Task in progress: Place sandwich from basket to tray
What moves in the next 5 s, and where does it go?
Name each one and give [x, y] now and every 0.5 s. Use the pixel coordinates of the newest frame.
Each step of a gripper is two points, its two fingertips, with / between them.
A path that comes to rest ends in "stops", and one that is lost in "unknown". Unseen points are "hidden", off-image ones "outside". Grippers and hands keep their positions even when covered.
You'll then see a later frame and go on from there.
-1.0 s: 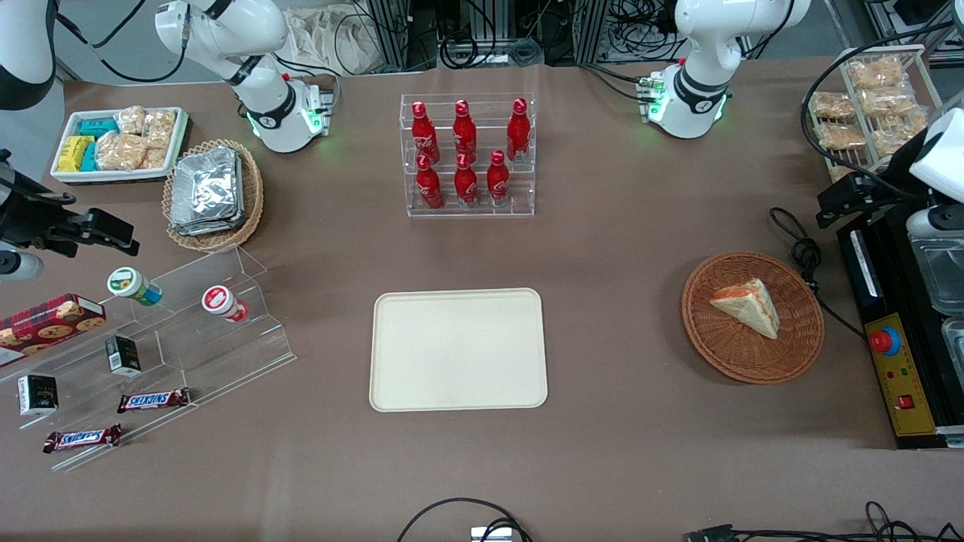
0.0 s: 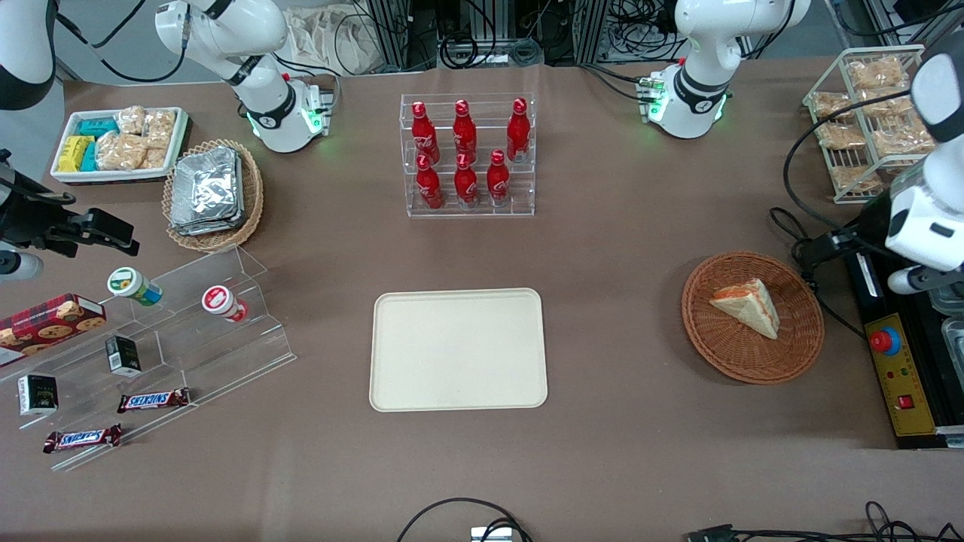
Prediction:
wrapped triangular sandwich: [749, 306] [749, 306] [749, 306] [749, 306] [749, 306] [749, 306] [751, 305] [753, 305] [748, 305] [730, 309] [695, 314]
gripper: [801, 266]/[853, 251] [777, 284]/[818, 262] [769, 287]/[801, 262] [760, 296]/[785, 268] [748, 303]/[770, 275] [744, 311]/[763, 282] [739, 314]/[753, 292] [742, 308]/[747, 302] [752, 295]/[760, 292] [728, 299]/[737, 299] [698, 297]/[708, 297]

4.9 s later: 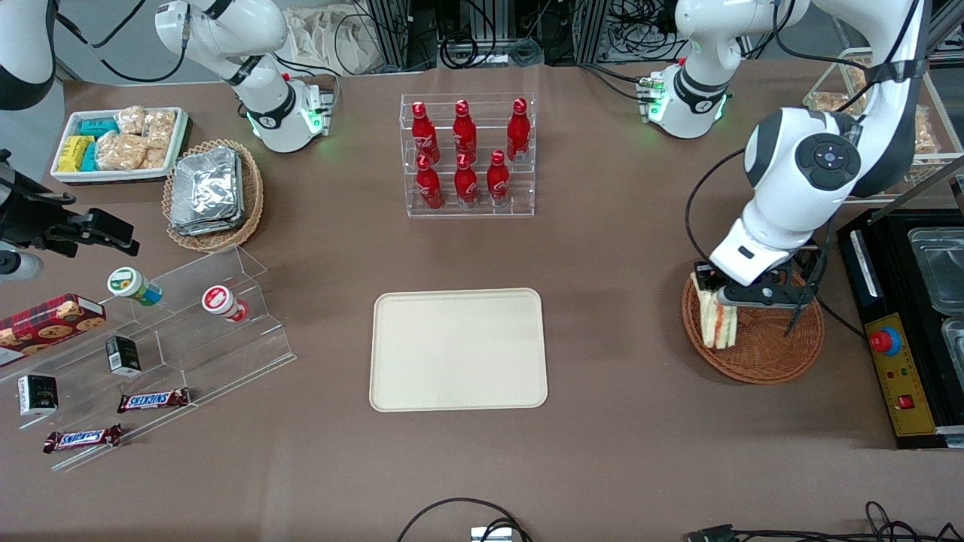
wrapped triangular sandwich: [715, 312] [634, 319] [553, 327] [507, 330] stops
gripper: [711, 296]/[721, 296] [634, 305]/[645, 305] [532, 316]/[542, 316] [502, 309]/[510, 310] [505, 320]/[513, 321] [496, 319]/[524, 322] [501, 331]/[544, 328] [580, 341]/[630, 326] [665, 340]/[721, 324] [724, 331]/[782, 317] [759, 312]/[821, 306]

